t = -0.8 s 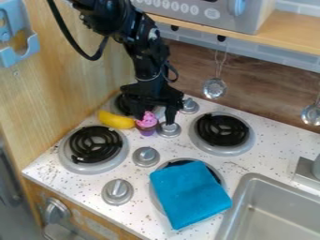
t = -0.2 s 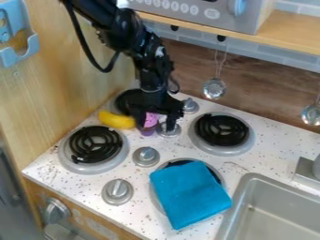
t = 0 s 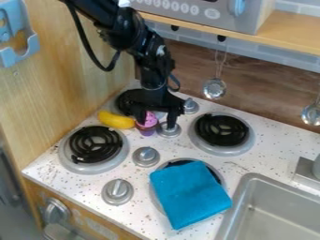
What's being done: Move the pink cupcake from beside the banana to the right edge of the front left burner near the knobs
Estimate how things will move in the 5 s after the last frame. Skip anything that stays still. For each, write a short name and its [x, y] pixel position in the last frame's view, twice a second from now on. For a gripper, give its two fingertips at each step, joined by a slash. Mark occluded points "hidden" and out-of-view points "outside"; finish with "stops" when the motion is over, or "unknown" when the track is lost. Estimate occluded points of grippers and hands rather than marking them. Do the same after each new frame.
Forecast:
pink cupcake: [147, 123] [147, 123] [147, 123] [146, 122] [146, 122] [146, 116] [149, 113] [142, 130] [131, 152] [128, 160] [127, 161]
black robot gripper: [142, 123]/[170, 128] [133, 118]/[161, 122] [129, 115]/[156, 119] [131, 118]/[158, 122] [133, 120]/[159, 124] [134, 115]/[160, 119] [135, 114]/[162, 117] [128, 131]/[156, 135] [116, 152]/[146, 157] [113, 159]/[142, 165] [113, 160]/[141, 165]

